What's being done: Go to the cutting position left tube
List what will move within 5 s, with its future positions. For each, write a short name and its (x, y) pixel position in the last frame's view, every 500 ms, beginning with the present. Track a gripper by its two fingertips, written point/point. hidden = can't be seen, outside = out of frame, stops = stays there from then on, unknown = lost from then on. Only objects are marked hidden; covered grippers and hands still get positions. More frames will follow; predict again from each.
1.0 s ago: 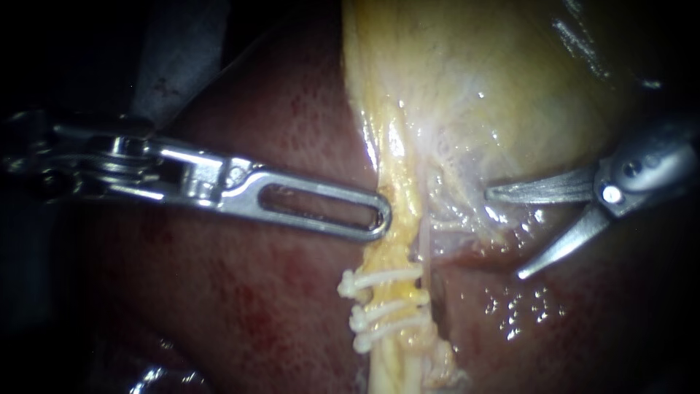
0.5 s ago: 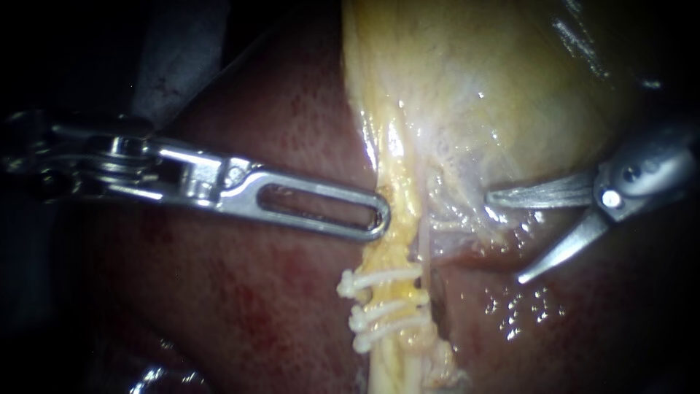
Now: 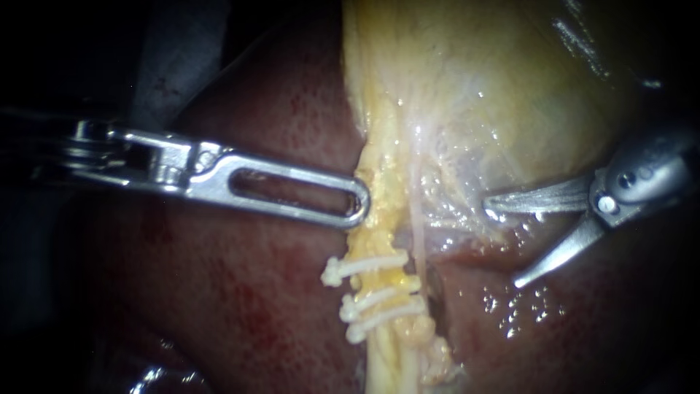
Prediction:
left gripper: (370, 205)/(362, 205) (355, 189)/(348, 190) (352, 189)/(345, 192) (354, 193)/(346, 194) (355, 197)/(348, 197) (357, 199)/(349, 199) (358, 200)/(350, 200) stops
right gripper: (483, 204)/(516, 286) (479, 205)/(509, 286) (459, 193)/(478, 274) (431, 211)/(448, 286) (402, 229)/(419, 299) (399, 239)/(410, 306) (387, 241)/(392, 310) (380, 251)/(373, 312) (369, 263)/(354, 306) (362, 273)/(341, 304) (357, 274)/(336, 295)

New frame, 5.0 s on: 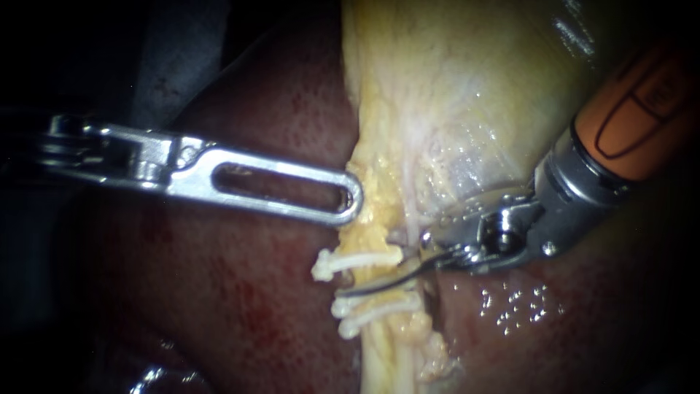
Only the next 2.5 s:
right gripper: (357, 274)/(336, 295) (352, 274)/(329, 286) (350, 278)/(334, 287) (348, 287)/(345, 289) stops

